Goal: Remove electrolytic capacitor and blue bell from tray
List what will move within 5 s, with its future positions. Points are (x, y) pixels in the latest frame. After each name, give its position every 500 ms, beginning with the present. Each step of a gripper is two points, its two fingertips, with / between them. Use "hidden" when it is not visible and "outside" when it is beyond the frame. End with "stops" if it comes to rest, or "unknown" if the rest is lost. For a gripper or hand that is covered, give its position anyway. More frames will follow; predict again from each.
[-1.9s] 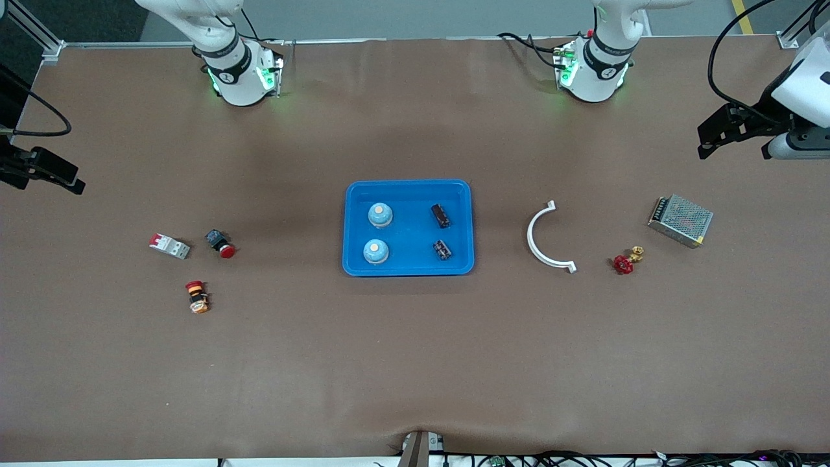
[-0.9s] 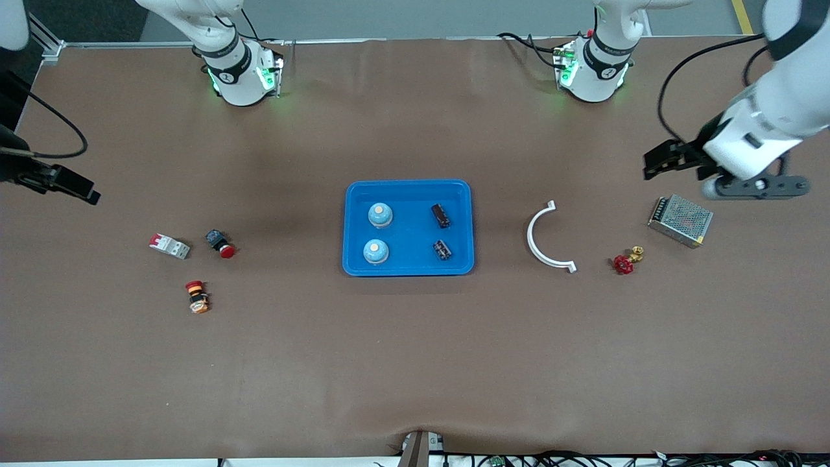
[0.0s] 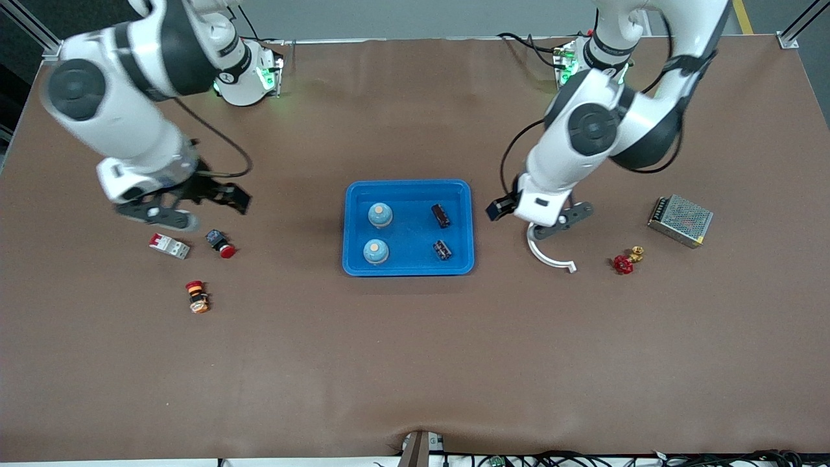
blue bell: (380, 214) (380, 214) (380, 214) (380, 214) (380, 214) (380, 214) (380, 214) (380, 214) (380, 214) hidden (296, 218)
black electrolytic capacitor: (441, 215) hidden hidden hidden hidden hidden hidden hidden (589, 232) hidden (589, 232)
robot's left gripper: (496, 217)/(527, 202) (447, 227)/(468, 212) (432, 231)/(450, 217) (434, 221)/(442, 215) (449, 222)/(457, 215) (513, 233)/(523, 226) (571, 234)/(581, 229) (590, 235)/(599, 230) (581, 238)/(599, 229) (554, 246)/(585, 230) (482, 247)/(512, 228)
robot's right gripper: (200, 201)/(242, 210) (290, 189)/(326, 197) (328, 201)/(362, 209) (353, 216)/(385, 225) (363, 209)/(395, 217) (365, 209)/(396, 216) (363, 210)/(394, 218) (365, 213)/(389, 219) (372, 216)/(392, 222) (353, 210)/(377, 215) (287, 216)/(312, 217)

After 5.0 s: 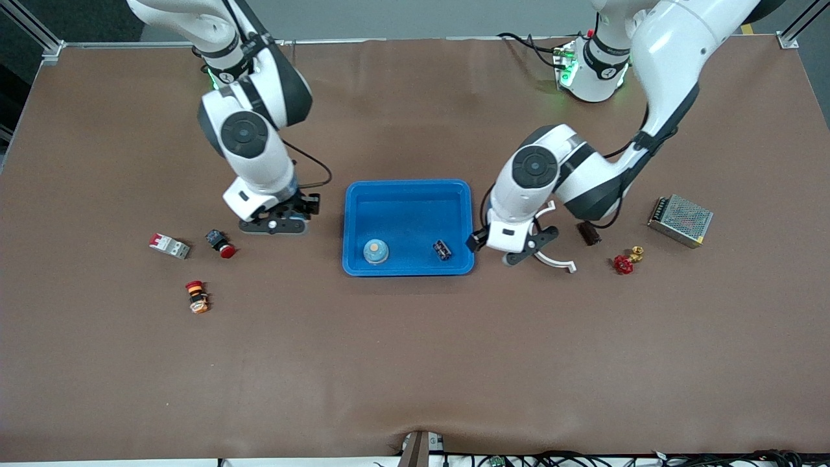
blue bell: (296, 218) (239, 205) (183, 202) (157, 214) (140, 238) (137, 272) (145, 290) (151, 293) stops
robot's left gripper: (477, 248)/(506, 229) (447, 253)/(470, 236) (435, 252)/(456, 237) (435, 252)/(451, 240) (440, 253)/(450, 246) (487, 264)/(498, 256) (546, 280)/(558, 273) (555, 286)/(565, 279) (553, 289)/(563, 282) (549, 298)/(573, 281) (565, 307)/(598, 288)
robot's right gripper: (281, 215)/(307, 216) (227, 205)/(253, 202) (169, 207)/(194, 201) (139, 214)/(164, 206) (123, 247)/(148, 240) (121, 281)/(145, 273) (132, 298)/(155, 291) (137, 300)/(160, 292) (139, 301)/(161, 294) (130, 298)/(165, 289) (160, 284)/(196, 283)

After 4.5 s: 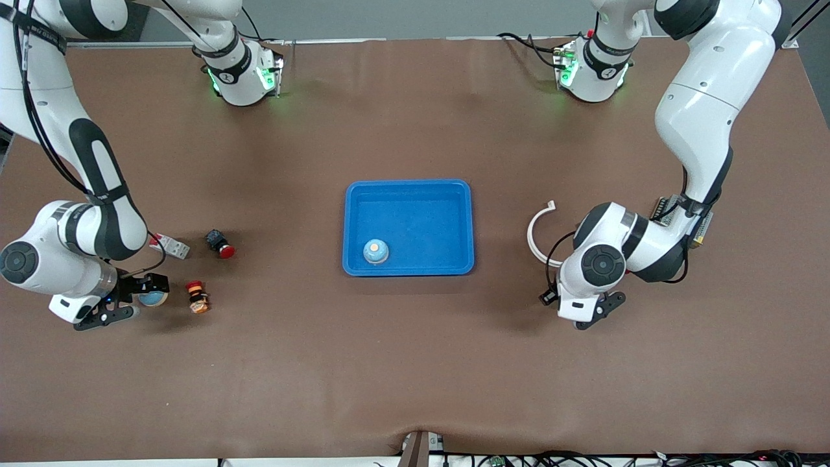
robot's left gripper: (550, 297)/(572, 281) (564, 307)/(595, 287) (607, 299)/(647, 282) (663, 273)/(709, 260) (690, 253)/(743, 245) (700, 212)/(755, 203) (715, 175)/(772, 171) (718, 153)/(773, 149) (714, 154)/(769, 151) stops
robot's right gripper: (130, 299)/(165, 289) (156, 284)/(192, 284) (230, 271)/(265, 279) (315, 244)/(347, 258) (343, 231)/(375, 244) (347, 238)/(378, 251) (351, 246)/(381, 259) (356, 247)/(386, 260) (360, 246)/(388, 258) (365, 249)/(384, 257) (361, 245)/(381, 254)

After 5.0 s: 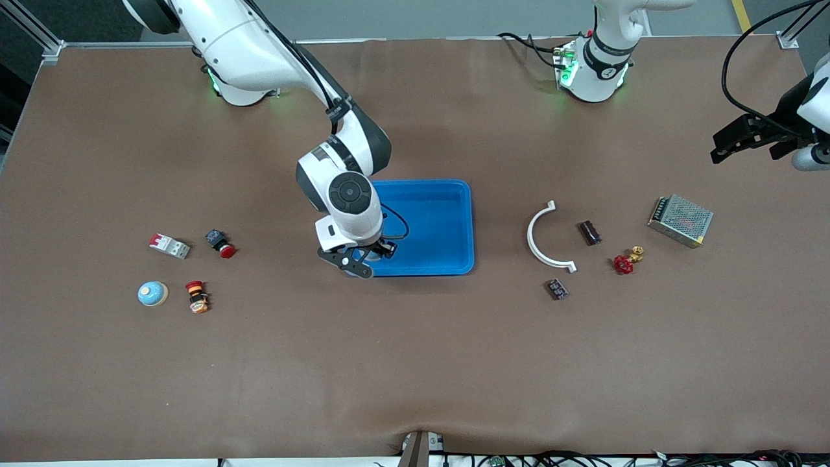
blue bell: (371, 252) (319, 259) (268, 266) (230, 263) (211, 248) (193, 232) (181, 221) (179, 217) (178, 214) (181, 215) (185, 216)
robot's right gripper: (360, 244)/(381, 253) (320, 248)/(343, 254) (242, 268)/(267, 268) (212, 263)/(235, 260) (180, 242)/(203, 237) (162, 231)/(184, 225) (170, 222)/(191, 216) (164, 217)/(185, 210) (163, 218)/(184, 211) (164, 219)/(185, 213) (170, 220)/(190, 214)

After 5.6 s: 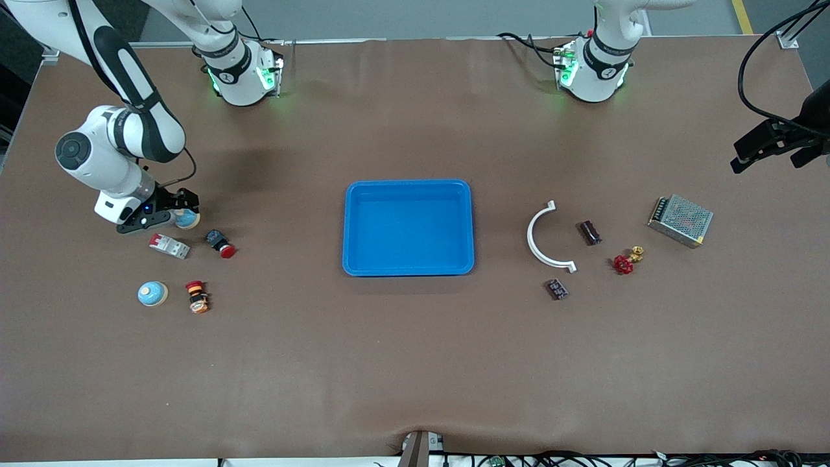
robot's right gripper: (163, 220)/(194, 211) (139, 217)/(173, 206) (83, 235)/(124, 225) (34, 256)/(80, 250) outside/(31, 241) outside outside/(12, 164) outside/(34, 160) outside/(32, 156) (3, 148)/(56, 157) (20, 155)/(73, 161)

